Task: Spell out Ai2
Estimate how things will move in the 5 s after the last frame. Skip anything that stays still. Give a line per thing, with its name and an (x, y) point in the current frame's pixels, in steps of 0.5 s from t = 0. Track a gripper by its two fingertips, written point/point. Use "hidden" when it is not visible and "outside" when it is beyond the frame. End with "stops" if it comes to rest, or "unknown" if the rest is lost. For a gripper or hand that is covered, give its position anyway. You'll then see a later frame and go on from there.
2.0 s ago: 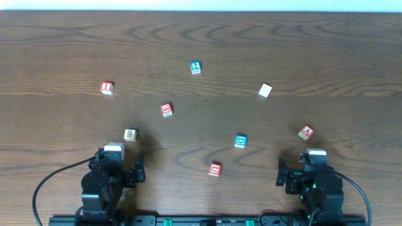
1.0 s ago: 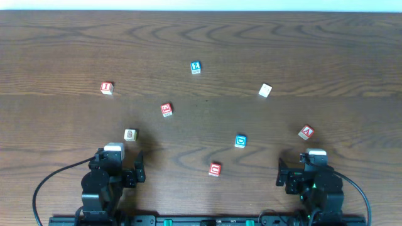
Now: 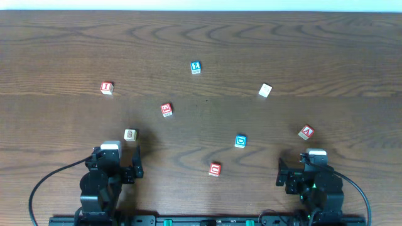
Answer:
red letter I block: (107, 88) (107, 88) (107, 88) (107, 88) (107, 88) (107, 88) (106, 88) (106, 89) (109, 83) (111, 78) hidden
robot's left gripper: (107, 148)/(138, 149) (96, 135)/(128, 132) (83, 101)/(116, 102) (77, 80)/(107, 85) (89, 68)/(115, 74) (97, 79)/(119, 83) (98, 83)/(112, 86) (101, 87)/(111, 89) (103, 92)/(110, 92) (115, 65)/(122, 65) (206, 63)/(213, 65)

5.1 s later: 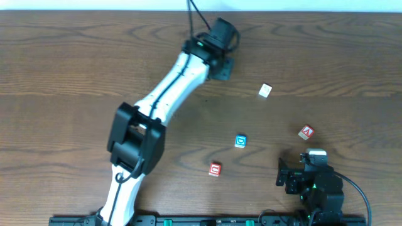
robot's left gripper: (214, 69)/(221, 71) (209, 90)/(216, 91) (203, 95)/(210, 96) (203, 99)/(211, 100) (203, 99)/(214, 100) (201, 97)/(214, 98) (192, 55)/(204, 55) (190, 65)/(205, 64) (191, 68)/(202, 67) (194, 68)/(200, 67) (196, 72)/(203, 72)

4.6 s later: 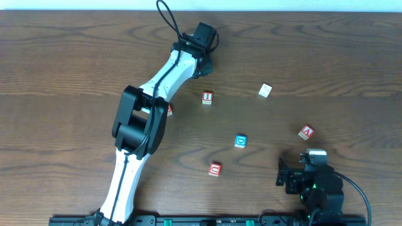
robot's left gripper: (194, 69)/(200, 68) (202, 68)/(208, 69) (220, 91)/(226, 93) (219, 93)/(225, 94) (217, 98)/(224, 99) (217, 99)/(224, 100) (217, 99)/(225, 99) (216, 99)/(225, 100) (217, 97)/(226, 98) (217, 91)/(228, 92) (207, 61)/(207, 61)

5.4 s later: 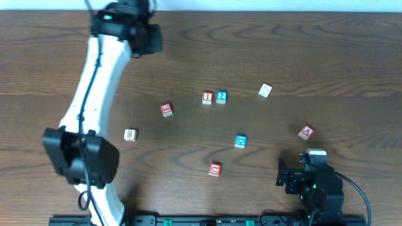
red letter A block: (306, 132) (306, 132) (306, 132) (306, 132) (306, 132) (304, 131) (303, 130) (298, 119) (257, 96) (202, 91) (192, 95)
robot's left gripper: (151, 44)/(151, 44) (135, 31)/(136, 31) (140, 32)/(141, 32) (138, 39)/(140, 39) (136, 39)/(139, 39) (134, 39)/(137, 39) (134, 39)/(137, 39) (132, 39)/(136, 38) (84, 42)/(85, 42) (66, 47)/(68, 46) (66, 47)/(68, 46)
robot's right gripper: (280, 159)/(313, 160) (292, 125)/(322, 128) (309, 115)/(333, 133) (295, 118)/(323, 136) (290, 121)/(313, 137) (297, 127)/(308, 134) (298, 127)/(307, 132) (297, 122)/(302, 125) (224, 53)/(230, 53) (188, 88)/(194, 87) (191, 95)/(197, 94)

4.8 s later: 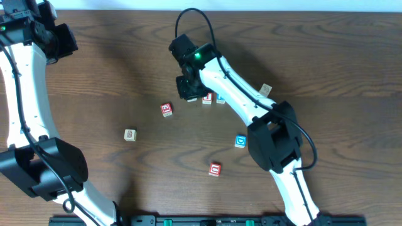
robot's left gripper: (66, 47)/(68, 46) (65, 47)/(69, 46) (60, 47)/(75, 43) (58, 48)/(78, 41) (58, 48)/(78, 41) (58, 47)/(78, 41) (58, 47)/(78, 41) (112, 52)/(113, 52) (163, 75)/(164, 75) (184, 86)/(185, 86) (183, 94)/(183, 94)
robot's right gripper: (189, 96)/(194, 96) (189, 91)/(194, 91) (192, 96)/(197, 97) (193, 97)/(198, 97) (193, 98)/(199, 98) (191, 98)/(203, 99) (187, 90)/(202, 91) (218, 64)/(218, 64) (247, 63)/(247, 63) (230, 95)/(230, 95) (232, 95)/(232, 95)

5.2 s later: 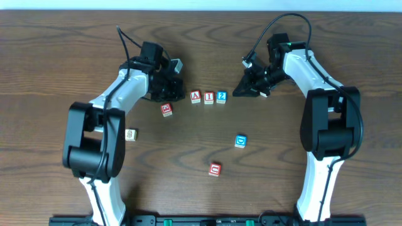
robot's left gripper: (184, 96)/(184, 96) (186, 96)/(187, 96) (188, 97)/(188, 97) (192, 98)/(192, 98) (192, 97)/(193, 97) (192, 96)/(193, 96) (192, 99)/(193, 99) (190, 98)/(190, 98) (189, 98)/(190, 98) (176, 77)/(176, 77) (149, 88)/(149, 88)
robot's right gripper: (234, 94)/(234, 94) (235, 98)/(235, 98) (229, 98)/(229, 98) (227, 97)/(227, 97) (225, 96)/(225, 96) (222, 97)/(222, 97) (223, 96)/(223, 96) (221, 98)/(221, 98) (221, 99)/(221, 99) (238, 84)/(238, 84) (277, 85)/(277, 85)

